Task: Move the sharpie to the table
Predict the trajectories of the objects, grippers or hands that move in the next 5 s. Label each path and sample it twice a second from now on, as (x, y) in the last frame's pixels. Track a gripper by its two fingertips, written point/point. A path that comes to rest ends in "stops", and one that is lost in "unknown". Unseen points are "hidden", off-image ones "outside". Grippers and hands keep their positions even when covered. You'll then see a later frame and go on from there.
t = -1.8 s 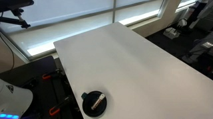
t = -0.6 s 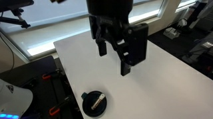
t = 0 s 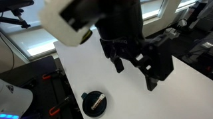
gripper: (151, 85)/(122, 71) (148, 77)/(120, 65) (133, 66)/(112, 62) (120, 87)/(102, 79) (110, 99)/(94, 84) (108, 103)/(93, 87) (112, 100)/(96, 85) (113, 99)/(97, 85) (113, 96)/(98, 83) (112, 105)/(98, 90) (116, 109)/(103, 94)

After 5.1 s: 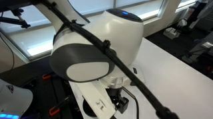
white marker with red cap: hidden hidden hidden hidden hidden hidden hidden (98, 101) (97, 92) (93, 80) (87, 71)
gripper: (116, 109)/(103, 94) (117, 108)/(103, 93) (115, 106)/(101, 92) (110, 107)/(97, 93) (107, 104)/(101, 97) (106, 102)/(103, 99) (106, 98)/(103, 95) (106, 92)/(103, 89) (106, 82)/(102, 80) (100, 70)/(96, 68) (91, 60)/(88, 59)

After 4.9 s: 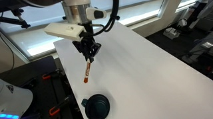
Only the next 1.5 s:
white marker with red cap: (87, 71) (87, 71) (87, 74) (88, 79)
gripper: (92, 61)/(89, 60) (91, 59)/(88, 59) (92, 65)/(88, 64) (92, 70)/(89, 69)

